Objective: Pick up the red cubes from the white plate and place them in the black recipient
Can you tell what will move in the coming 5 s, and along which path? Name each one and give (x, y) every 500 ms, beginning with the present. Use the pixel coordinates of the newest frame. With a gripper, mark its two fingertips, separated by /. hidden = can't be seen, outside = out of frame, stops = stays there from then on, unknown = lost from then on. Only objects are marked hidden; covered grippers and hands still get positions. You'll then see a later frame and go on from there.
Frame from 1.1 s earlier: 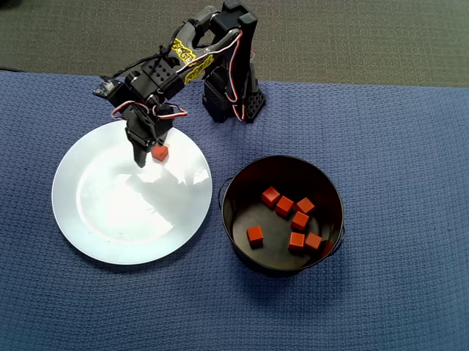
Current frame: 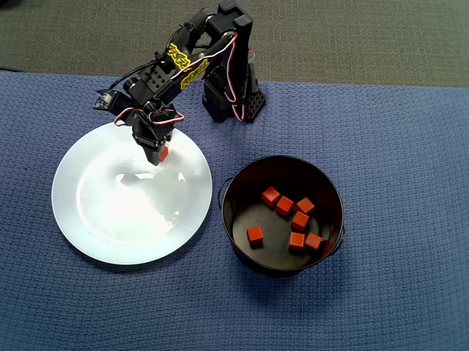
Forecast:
red cube: (160, 152) (160, 152) (161, 148) (163, 155) (228, 205) (280, 245) stops
gripper: (169, 144)/(162, 157) (164, 145)/(160, 156) (164, 146)/(163, 148) (167, 152)/(166, 154) (252, 193)/(252, 195) (240, 174)/(247, 197) (208, 177)/(208, 197) (210, 173)/(210, 191) (218, 157)/(219, 173) (214, 159)/(216, 172) (213, 160)/(214, 171)

